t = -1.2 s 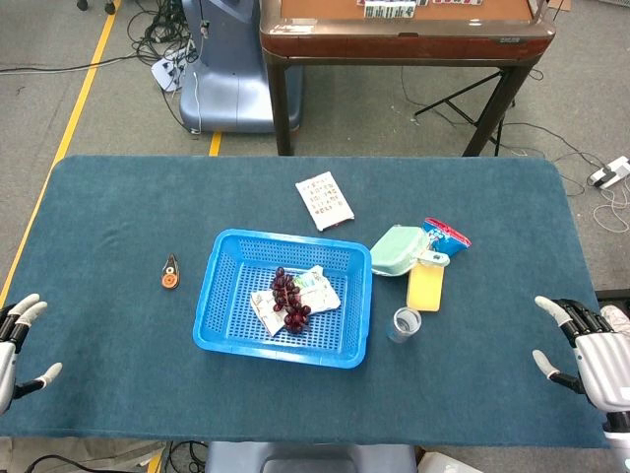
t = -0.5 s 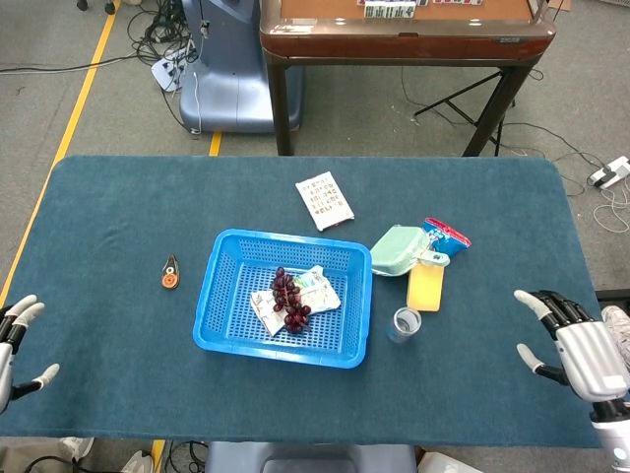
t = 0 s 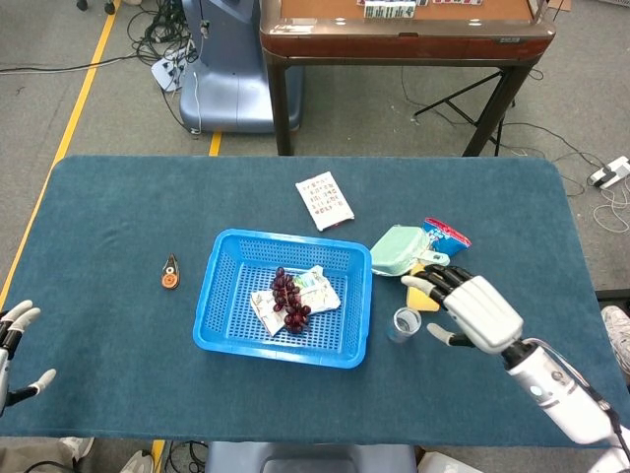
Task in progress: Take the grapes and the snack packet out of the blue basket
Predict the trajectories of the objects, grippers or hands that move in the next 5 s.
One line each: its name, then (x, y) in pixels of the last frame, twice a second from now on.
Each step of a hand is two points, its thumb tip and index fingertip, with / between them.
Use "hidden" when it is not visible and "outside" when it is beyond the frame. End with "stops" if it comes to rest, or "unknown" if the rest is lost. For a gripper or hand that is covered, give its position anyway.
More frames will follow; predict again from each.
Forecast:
bunch of dark red grapes: (290, 301) (290, 301) (289, 300) (284, 296) (297, 277) (328, 254) (424, 228) (454, 233) (466, 239) (497, 262) (501, 264)
left robot hand: (53, 371)/(39, 310) (46, 375)/(30, 315) (38, 377)/(20, 317) (32, 380)/(12, 320) (32, 379)/(13, 320) (37, 378)/(18, 318) (46, 376)/(30, 315) (49, 376)/(33, 315) (48, 375)/(32, 315) (45, 377)/(28, 317) (38, 380)/(19, 320)
right robot hand: (429, 326)/(403, 280) (350, 318)/(310, 278) (303, 314)/(267, 283) (287, 312)/(264, 288) (300, 289)/(283, 268) (332, 262)/(318, 242) (432, 239)/(419, 211) (460, 244)/(452, 211) (455, 240)/(442, 182) (406, 268)/(378, 202) (335, 304)/(290, 248)

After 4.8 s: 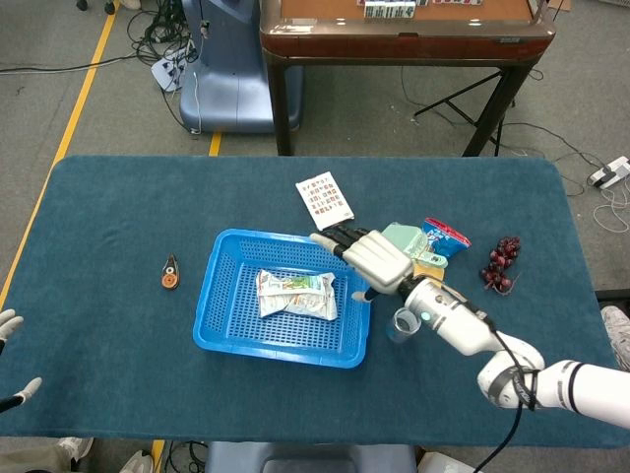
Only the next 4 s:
white and green snack packet: (296, 295) (296, 295) (296, 294) (298, 292) (310, 289) (366, 276) (413, 281) (417, 302) (411, 311)
left robot hand: (40, 379)/(22, 319) (35, 381)/(16, 321) (24, 385)/(4, 324) (23, 385)/(2, 326) (25, 385)/(5, 326) (33, 382)/(15, 322) (39, 380)/(21, 320) (40, 380)/(23, 319) (44, 376)/(28, 316)
right robot hand: (354, 296)/(311, 236) (305, 315)/(259, 265) (294, 310)/(258, 267) (294, 307)/(272, 276) (307, 296)/(283, 267) (367, 285)/(346, 252) (417, 287)/(395, 247) (433, 293)/(410, 232) (478, 289)/(467, 225)

